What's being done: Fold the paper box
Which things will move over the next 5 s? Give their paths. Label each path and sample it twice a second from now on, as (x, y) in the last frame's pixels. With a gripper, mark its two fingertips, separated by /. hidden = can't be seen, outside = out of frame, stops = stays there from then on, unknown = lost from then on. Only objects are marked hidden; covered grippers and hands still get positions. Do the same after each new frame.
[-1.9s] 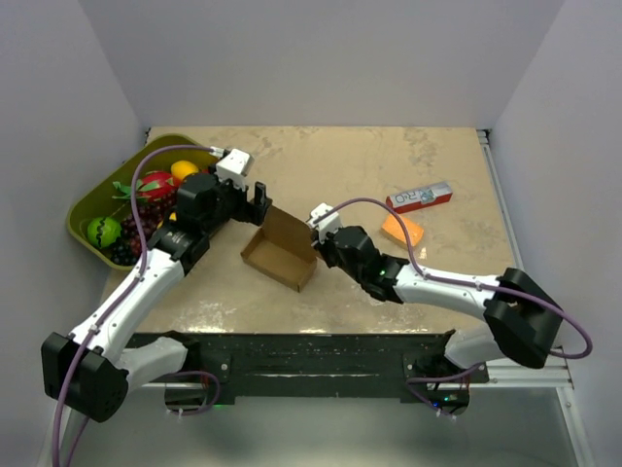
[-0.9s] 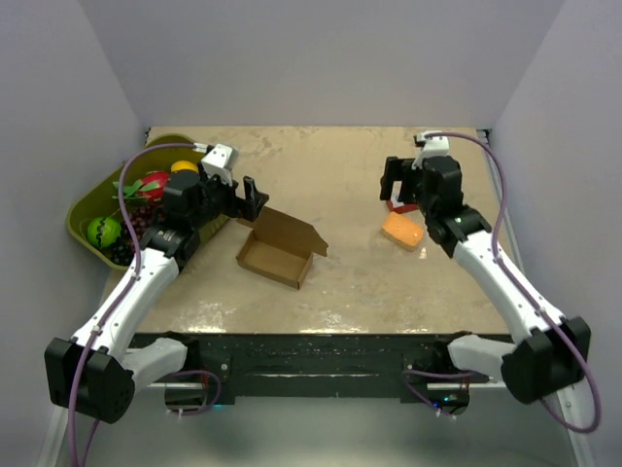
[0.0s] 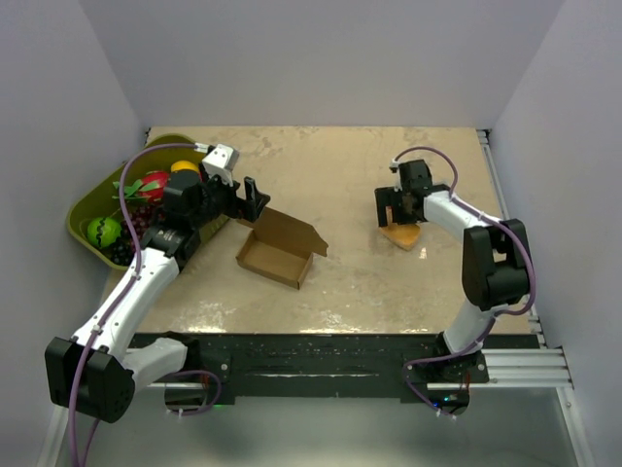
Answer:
orange sponge with blue label: (400, 232) (390, 246) (378, 241) (333, 216) hidden hidden hidden (277, 253) (281, 248) hidden hidden
robot's left gripper: (240, 185)/(268, 196) (240, 185)/(269, 196) (240, 185)/(268, 197) (235, 185)/(264, 195) (212, 180)/(245, 187) (203, 180)/(239, 184) stops
robot's right gripper: (382, 224)/(412, 220) (364, 249)/(393, 246) (387, 242)/(395, 241) (347, 198)/(357, 193) (279, 264)/(287, 255) (280, 252)/(286, 243) (281, 254)/(285, 246) (284, 257)/(288, 249) (277, 261)/(287, 244) (283, 248)/(291, 239) (289, 241)/(295, 234)

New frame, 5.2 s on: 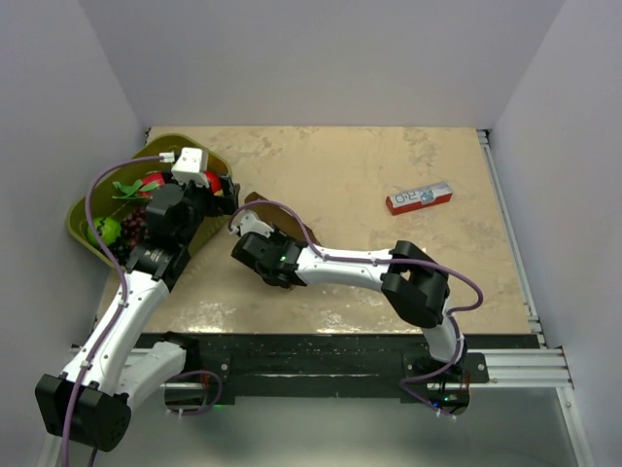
brown cardboard box: (279, 242) (279, 242) (279, 242) (279, 242) (279, 242) (279, 242) (279, 242) (279, 242) (279, 243) (287, 248) (296, 255)
orange sponge with blue label: hidden hidden hidden hidden hidden hidden hidden (285, 259) (285, 259) (294, 265) (303, 275)
robot's left gripper: (202, 180)/(237, 184) (202, 180)/(238, 184) (202, 180)/(238, 185) (204, 179)/(239, 184) (202, 179)/(238, 183) (201, 179)/(237, 183) (196, 179)/(232, 182) (209, 179)/(243, 186) (220, 179)/(252, 189) (247, 196)/(270, 213) (241, 227)/(263, 238)
robot's right gripper: (288, 244)/(294, 238) (278, 261)/(283, 254) (275, 262)/(281, 255) (271, 255)/(282, 243) (270, 260)/(282, 246) (278, 265)/(289, 253) (265, 268)/(286, 246) (311, 253)/(341, 237) (314, 253)/(324, 245) (327, 251)/(327, 251) (337, 250)/(337, 250)

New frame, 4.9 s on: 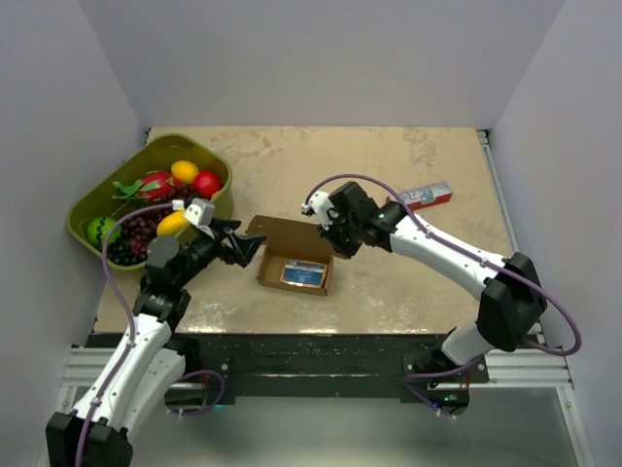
brown cardboard box: (295, 254) (298, 257) (298, 258) (299, 257) (300, 252) (302, 247) (306, 252) (311, 260) stops
orange sponge with blue label: (303, 274) (303, 278) (304, 279) (305, 278) (308, 270) (312, 262) (316, 265) (320, 272) stops
robot's left gripper: (241, 222)/(264, 235) (238, 244)/(261, 251) (239, 237)/(264, 246) (249, 230)/(268, 240) (267, 238)/(268, 239) (271, 236)/(271, 236) (277, 244)/(277, 244) stops
robot's right gripper: (337, 249)/(337, 249) (340, 254)/(340, 254) (340, 255)/(340, 255) (340, 255)/(340, 255) (343, 245)/(343, 245) (340, 239)/(341, 238) (339, 238)/(345, 235) (337, 247)/(354, 241) (348, 256)/(364, 250) (355, 254)/(360, 252) (351, 255)/(353, 254)

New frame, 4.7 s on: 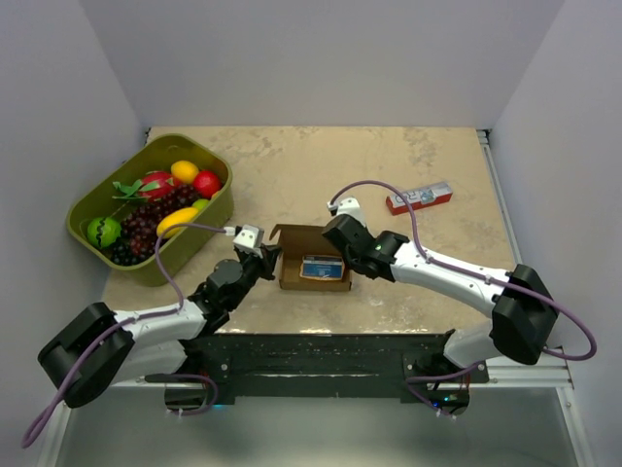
brown cardboard box: (314, 258) (309, 262) (306, 264) (305, 253) (307, 251) (315, 262) (323, 273) (322, 280) (319, 285) (317, 289) (316, 291)
orange sponge with blue label: (322, 269) (316, 272) (314, 272) (313, 261) (314, 257) (319, 268) (324, 279) (323, 283) (321, 288) (319, 295) (319, 299)
robot's left gripper: (280, 246)/(280, 246) (278, 249)/(278, 249) (276, 252)/(276, 252) (281, 241)/(281, 241) (283, 243)/(283, 243) (292, 251)/(292, 251) (295, 256)/(295, 256) (287, 260)/(287, 260) (289, 265)/(289, 265) (288, 267)/(288, 267) (285, 269)/(295, 274)
robot's right gripper: (354, 252)/(356, 252) (347, 261)/(348, 260) (345, 259)/(345, 259) (343, 236)/(343, 236) (345, 239)/(345, 239) (337, 256)/(359, 252) (340, 276)/(368, 269) (345, 268)/(371, 259) (318, 248)/(343, 241) (318, 270)/(335, 266) (321, 279)/(337, 275)

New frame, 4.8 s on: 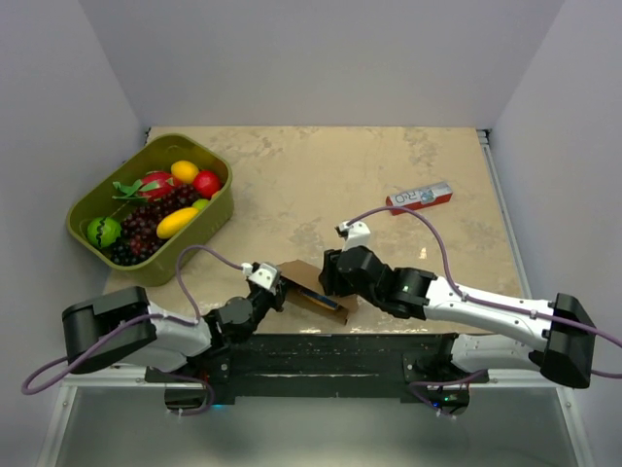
robot's left gripper: (287, 270)/(292, 273) (281, 272)/(297, 280) (279, 283)/(293, 292) (269, 287)/(285, 299) (288, 264)/(304, 274) (291, 282)/(298, 287) (294, 270)/(305, 277) (278, 253)/(302, 264) (281, 256)/(303, 268) (284, 261)/(305, 273) (281, 264)/(303, 274)
robot's right gripper: (320, 277)/(336, 273) (322, 280)/(337, 276) (322, 281)/(338, 278) (323, 281)/(339, 278) (323, 282)/(339, 278) (325, 283)/(341, 279) (325, 285)/(350, 276) (321, 300)/(351, 283) (346, 269)/(377, 263) (342, 278)/(365, 273) (346, 270)/(360, 269)

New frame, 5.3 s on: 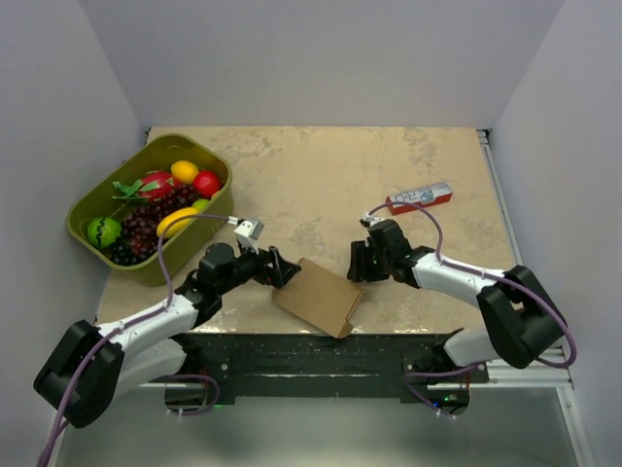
brown cardboard box: (318, 297) (318, 297) (315, 294) (312, 290) (319, 271) (326, 265) (326, 265) (326, 265) (325, 265) (319, 270) (310, 278)
robot's left gripper: (277, 256)/(299, 266) (272, 251)/(294, 262) (270, 254)/(292, 265) (267, 256)/(289, 267) (266, 257)/(288, 268) (273, 262)/(294, 272) (274, 252)/(296, 262) (258, 217)/(284, 227) (250, 224)/(277, 236) (246, 222)/(274, 236) (252, 225)/(277, 240)
robot's right gripper: (348, 276)/(362, 274) (339, 268)/(362, 261) (340, 279)/(350, 275) (336, 272)/(344, 269) (345, 270)/(349, 269) (343, 268)/(360, 265) (353, 232)/(383, 224) (318, 268)/(347, 248) (315, 276)/(338, 255) (316, 277)/(326, 261) (313, 279)/(330, 249)

